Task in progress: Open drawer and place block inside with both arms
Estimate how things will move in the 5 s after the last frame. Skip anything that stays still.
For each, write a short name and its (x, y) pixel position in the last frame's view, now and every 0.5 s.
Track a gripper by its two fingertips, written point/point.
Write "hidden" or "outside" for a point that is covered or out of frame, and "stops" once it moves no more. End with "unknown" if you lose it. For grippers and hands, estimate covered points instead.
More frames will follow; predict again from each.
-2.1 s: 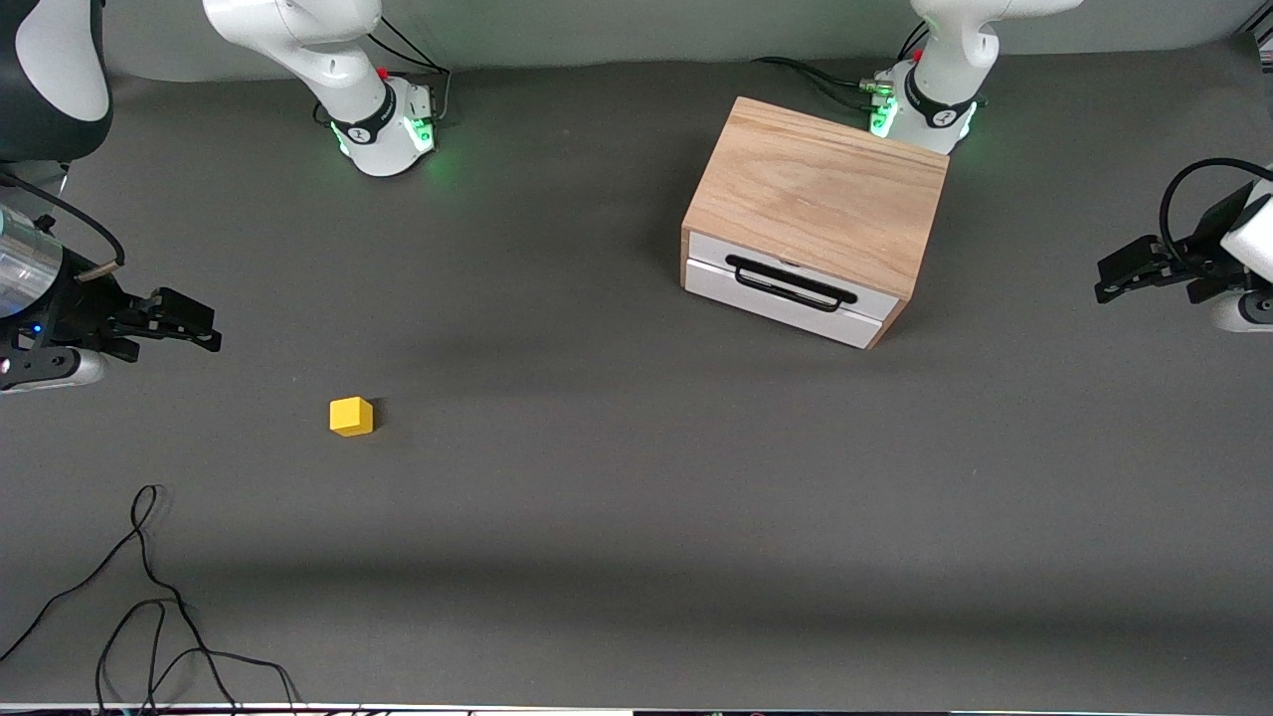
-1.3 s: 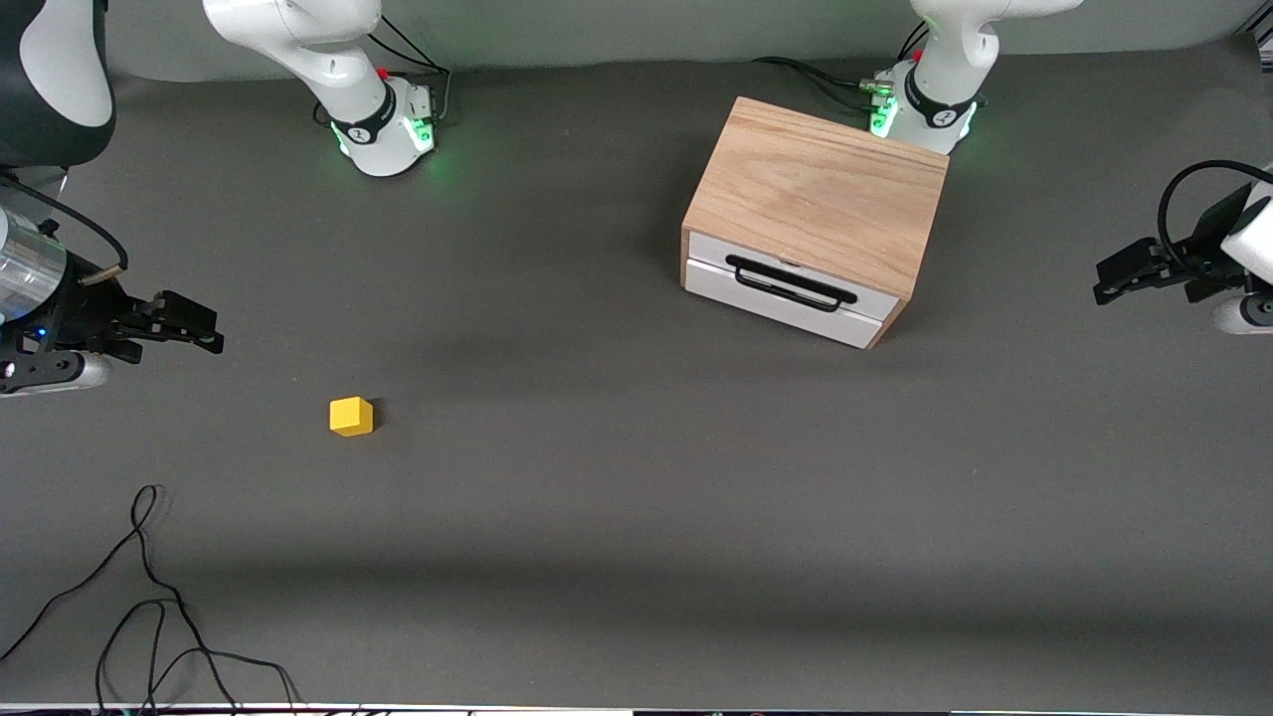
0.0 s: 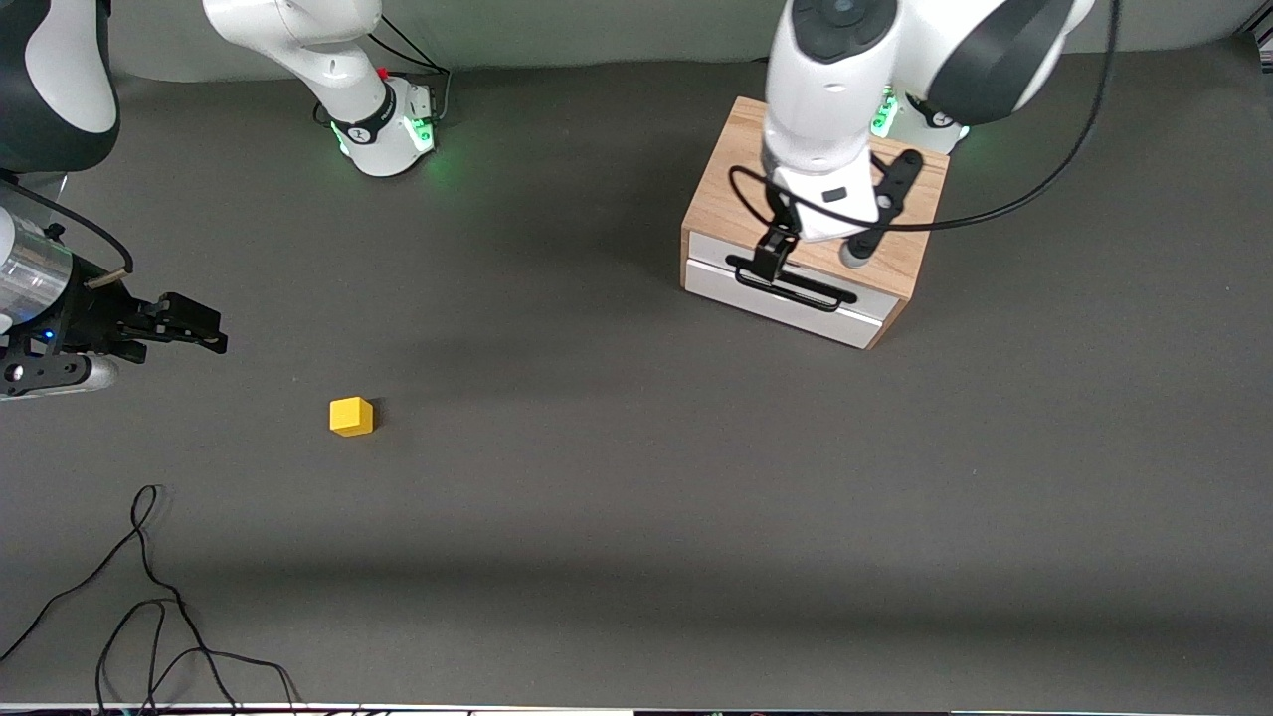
robot's left gripper: (774, 272)/(810, 214) (757, 285)/(785, 225) (760, 302)/(784, 245) (760, 308)/(783, 255) (760, 309)/(783, 257) (759, 316)/(781, 264) (768, 327)/(789, 275) (767, 335)/(788, 283) (764, 339)/(785, 288) (764, 344)/(785, 293) (764, 350)/(785, 298)

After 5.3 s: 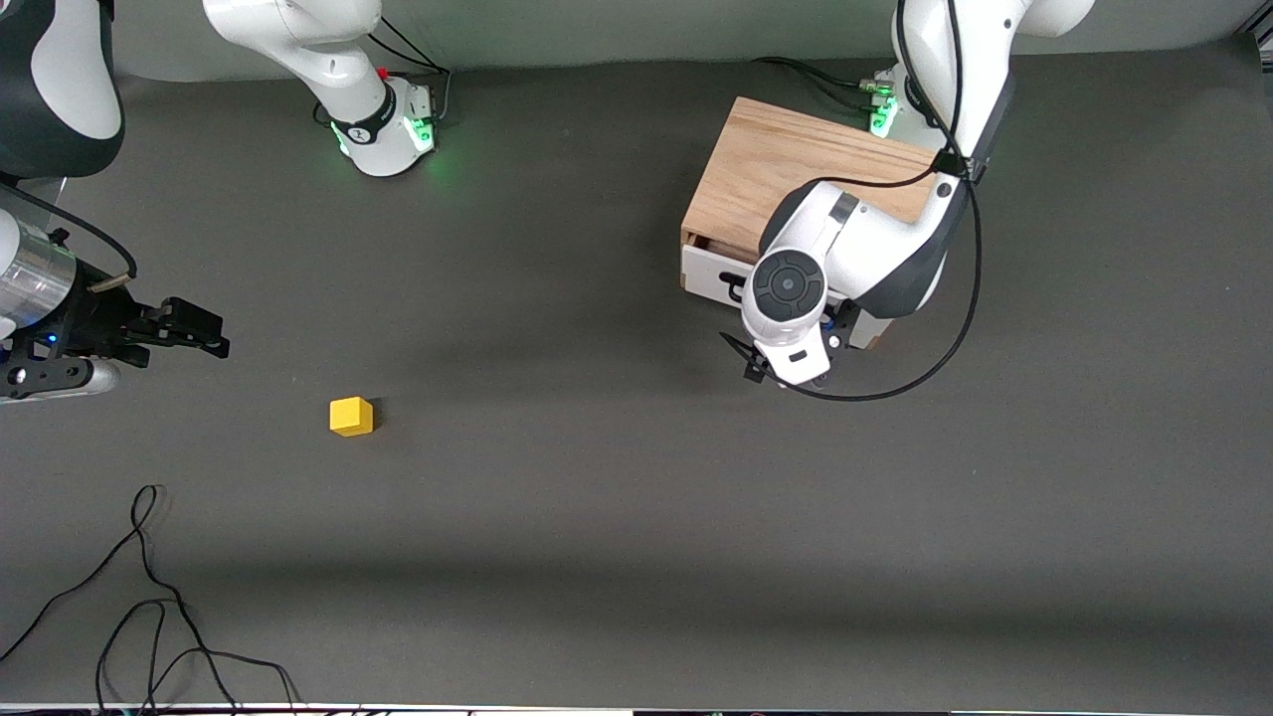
white-fronted wooden drawer: (804, 247) (794, 271) (789, 282) (784, 294) (776, 315) (772, 326) stops
robot's left gripper: (760, 362)/(781, 310) (751, 390)/(772, 338) (745, 405)/(766, 354) (737, 421)/(758, 369) (726, 444)/(749, 393) (727, 474)/(750, 421) (860, 451)/(891, 391) (1053, 354)/(1109, 308) (1095, 288)/(1166, 263) (1094, 282)/(1176, 276) (1095, 288)/(1178, 284)
robot's right gripper: (150, 359)/(223, 351) (150, 359)/(224, 350) (151, 359)/(224, 350) (150, 359)/(223, 351) (150, 359)/(223, 351) (162, 361)/(235, 352) (169, 364)/(242, 353) (212, 400)/(279, 391) (280, 422)/(339, 413) (311, 436)/(364, 426) (323, 422)/(368, 416)

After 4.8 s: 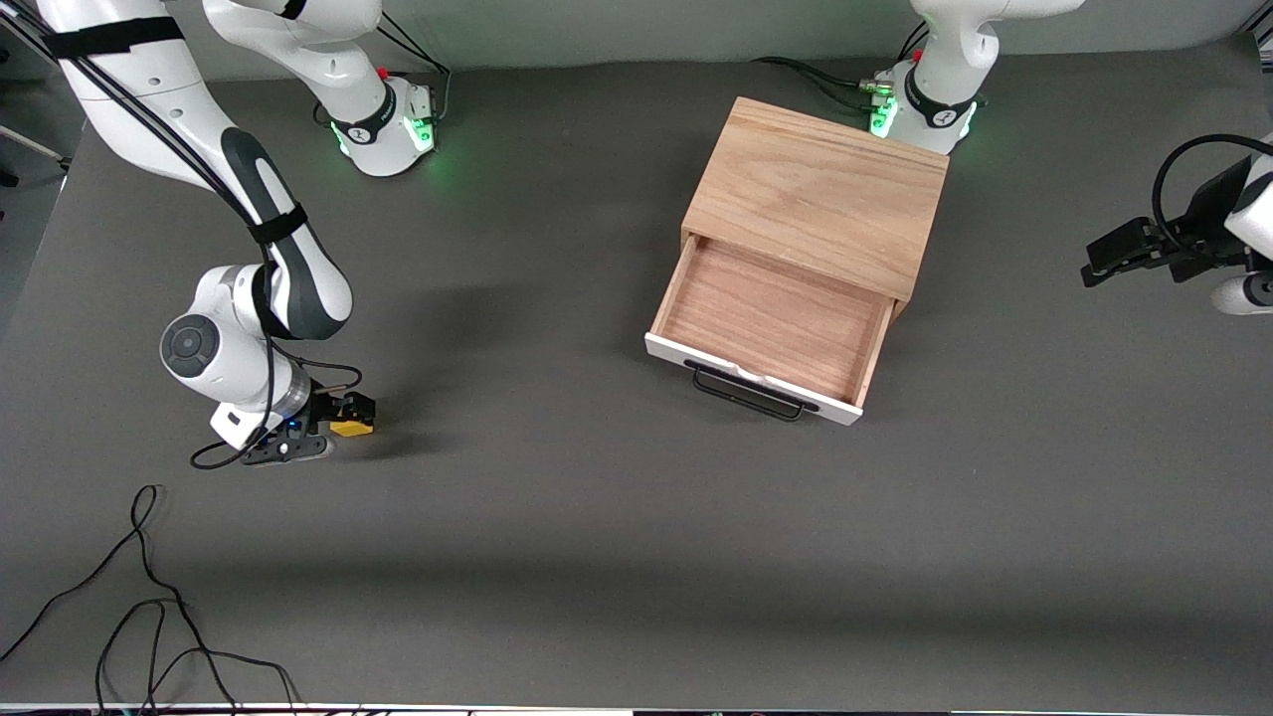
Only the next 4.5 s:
yellow block: (352, 416) (400, 394) (449, 373) (497, 352) (670, 315) (732, 311) (737, 318) (736, 336) stops
robot's left gripper: (1088, 279)/(1171, 274) (1091, 303)/(1175, 300) (1088, 308)/(1172, 305) (1073, 312)/(1158, 312) (1084, 312)/(1169, 312) stops
robot's right gripper: (316, 428)/(367, 420) (335, 422)/(364, 418) (349, 414)/(382, 414) (484, 342)/(521, 350) (675, 307)/(710, 318) (714, 311)/(746, 322) (714, 308)/(758, 324) (694, 309)/(750, 332) (552, 327)/(619, 350) (350, 376)/(420, 388)

